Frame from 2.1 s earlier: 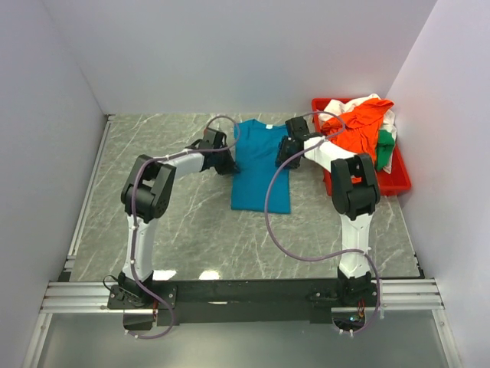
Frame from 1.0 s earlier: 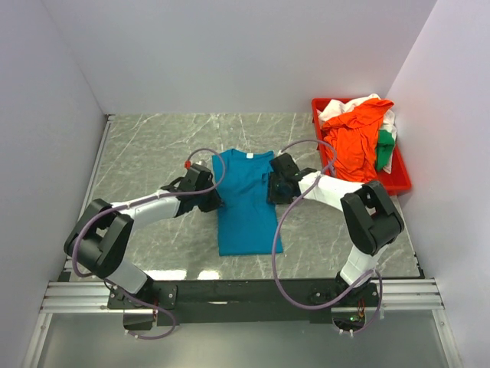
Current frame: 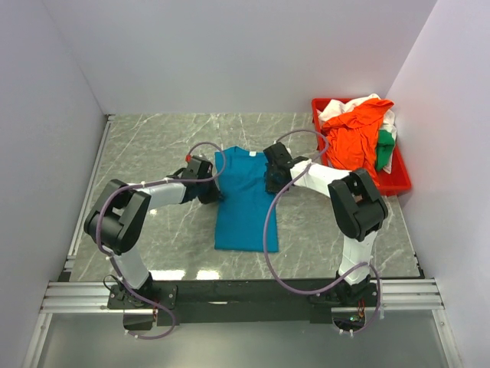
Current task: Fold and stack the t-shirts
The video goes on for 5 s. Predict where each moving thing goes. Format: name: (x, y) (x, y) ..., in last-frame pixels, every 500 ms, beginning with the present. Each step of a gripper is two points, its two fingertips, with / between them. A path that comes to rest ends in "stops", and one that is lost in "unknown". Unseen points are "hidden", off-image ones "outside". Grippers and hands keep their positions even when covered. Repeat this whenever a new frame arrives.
teal t-shirt: (247, 200) (247, 200) (247, 200) (247, 200) (247, 200) (247, 200) (247, 200) (247, 200) (247, 203) (247, 210) (248, 205)
robot's left gripper: (222, 198)/(222, 198) (216, 192)/(220, 191) (220, 222)/(221, 221) (218, 221)/(219, 221) (221, 237)/(227, 235) (220, 247)/(224, 246) (213, 254)/(221, 251) (218, 251)/(224, 248) (220, 254)/(220, 254) (218, 258)/(218, 258) (220, 234)/(220, 234)
robot's right gripper: (269, 191)/(273, 191) (276, 187)/(280, 188) (269, 215)/(274, 216) (271, 214)/(275, 215) (272, 236)/(277, 237) (274, 251)/(279, 252) (275, 252)/(281, 254) (272, 248)/(278, 251) (277, 248)/(277, 248) (283, 255)/(283, 255) (285, 232)/(285, 232)

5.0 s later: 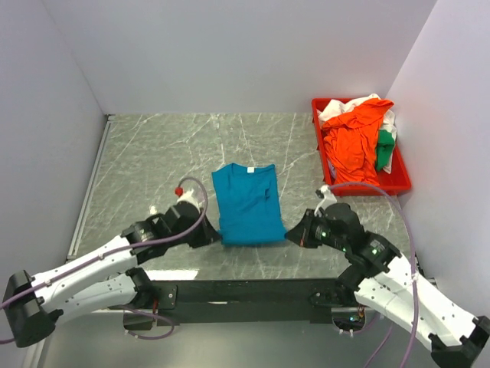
teal t-shirt: (248, 205) (249, 195) (246, 186) (245, 183) (245, 182) (244, 182) (244, 182) (244, 182) (225, 184) (165, 197) (135, 215)
robot's left gripper: (221, 237)/(221, 237) (218, 188)/(218, 188) (218, 166)/(218, 166) (209, 159)/(214, 156) (214, 167)/(217, 165) (221, 184)/(224, 182) (204, 183)/(216, 175) (211, 186)/(219, 180) (214, 185)/(214, 185) (137, 212)/(137, 212) (115, 240)/(115, 240)
robot's right gripper: (285, 235)/(285, 235) (284, 186)/(284, 186) (274, 155)/(274, 155) (266, 144)/(273, 147) (267, 160)/(276, 163) (262, 180)/(271, 181) (263, 185)/(272, 186) (264, 171)/(274, 173) (268, 176)/(278, 178) (264, 181)/(273, 182) (265, 181)/(274, 182)

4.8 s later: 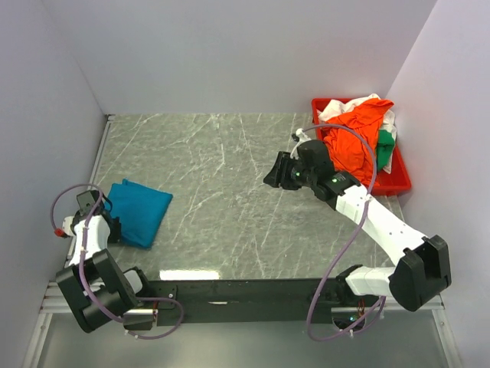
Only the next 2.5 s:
robot's left gripper: (118, 236)/(118, 236) (112, 244)/(112, 239) (100, 230)/(100, 203) (162, 190)/(178, 170) (220, 202)/(243, 194) (221, 198)/(245, 192)
robot's right gripper: (264, 180)/(273, 181) (266, 184)/(275, 185) (268, 186)/(277, 187) (271, 185)/(280, 186) (284, 185)/(294, 186) (289, 192)/(299, 194)

